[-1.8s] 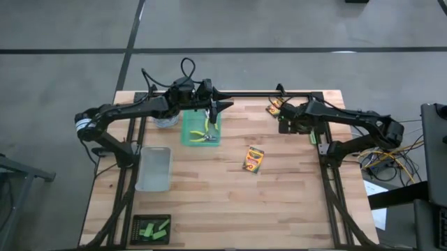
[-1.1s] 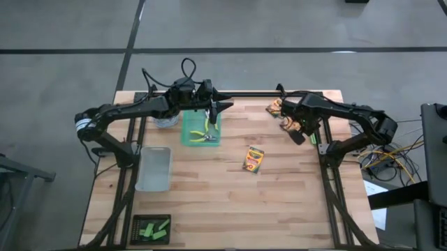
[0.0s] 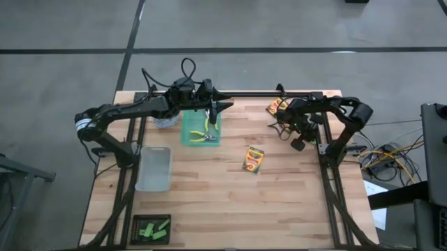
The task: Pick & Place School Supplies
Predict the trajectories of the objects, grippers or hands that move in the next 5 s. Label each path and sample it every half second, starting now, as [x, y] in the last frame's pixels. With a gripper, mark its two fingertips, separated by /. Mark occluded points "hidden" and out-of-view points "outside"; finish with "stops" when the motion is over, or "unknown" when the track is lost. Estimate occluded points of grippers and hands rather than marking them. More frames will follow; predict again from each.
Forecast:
small green eraser: [313, 139] [313, 139] [313, 139] [309, 139] [305, 139] [305, 139] [305, 139] [295, 141] [285, 144] stops
robot's right gripper: [313, 141]/[313, 141] [313, 138]/[313, 138] [313, 138]/[313, 138] [310, 139]/[310, 139] [298, 140]/[298, 140] [306, 131]/[306, 131] [310, 138]/[310, 138] [304, 139]/[304, 139] [281, 142]/[281, 142] [293, 140]/[293, 140] [291, 142]/[291, 142]

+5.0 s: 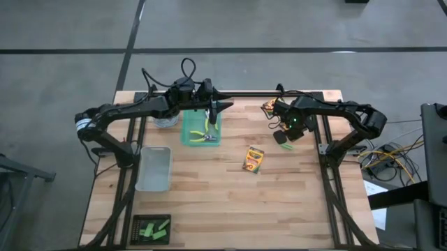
small green eraser: [286, 146] [286, 146] [275, 143] hidden hidden [263, 137] stops
robot's right gripper: [291, 142]/[291, 142] [290, 147]/[290, 147] [271, 147]/[271, 147] [267, 144]/[267, 144] [258, 133]/[258, 133] [268, 128]/[268, 128] [269, 125]/[269, 125] [268, 126]/[270, 123] [266, 129]/[271, 121] [267, 130]/[271, 121] [268, 138]/[267, 128]

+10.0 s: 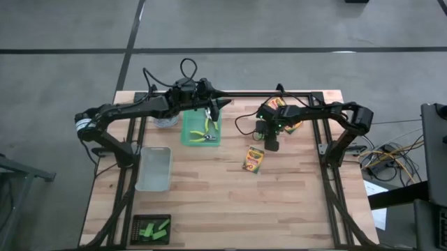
small green eraser: [263, 137] [263, 137] [263, 137] [263, 136] [263, 136] [263, 135] [261, 133] [261, 128] [260, 122] [259, 114] [258, 106]
robot's right gripper: [264, 139]/[264, 134] [263, 135]/[263, 130] [263, 137]/[263, 132] [263, 139]/[263, 135] [263, 139]/[263, 135] [263, 138]/[263, 136] [260, 135]/[260, 133] [261, 132]/[261, 130] [261, 129]/[261, 126] [263, 124]/[263, 121] [259, 107]/[260, 104]

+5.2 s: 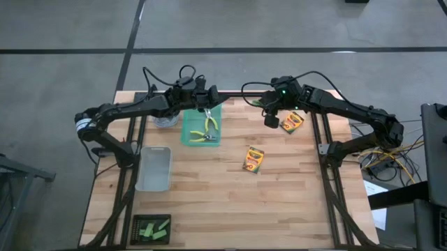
small green eraser: [257, 103] [247, 103] [238, 103] [230, 103] stops
robot's right gripper: [257, 106]/[258, 102] [245, 103]/[245, 99] [235, 104]/[235, 100] [232, 106]/[232, 102] [230, 103]/[230, 99] [232, 102]/[232, 97] [231, 104]/[231, 99] stops

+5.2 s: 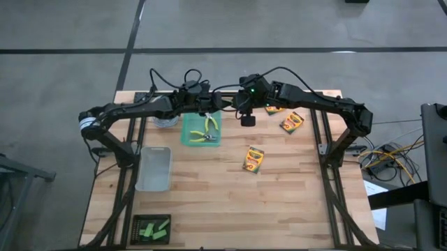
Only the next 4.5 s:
small green eraser: [230, 102] [230, 101] [230, 100] [230, 100] [230, 100] [230, 100] [228, 108] [209, 128] [189, 164] [164, 192]
robot's left gripper: [229, 102]/[230, 102] [228, 101]/[229, 101] [228, 102]/[229, 101] [228, 102]/[230, 101] [228, 102]/[230, 101] [229, 100]/[230, 100] [227, 103]/[227, 104] [205, 126]/[206, 127] [192, 156]/[193, 158] [159, 193]/[160, 195]
robot's right gripper: [232, 107]/[232, 102] [232, 110]/[232, 100] [232, 112]/[232, 98] [232, 111]/[232, 98] [237, 104]/[238, 89] [244, 108]/[244, 93] [251, 112]/[252, 97] [255, 116]/[256, 101] stops

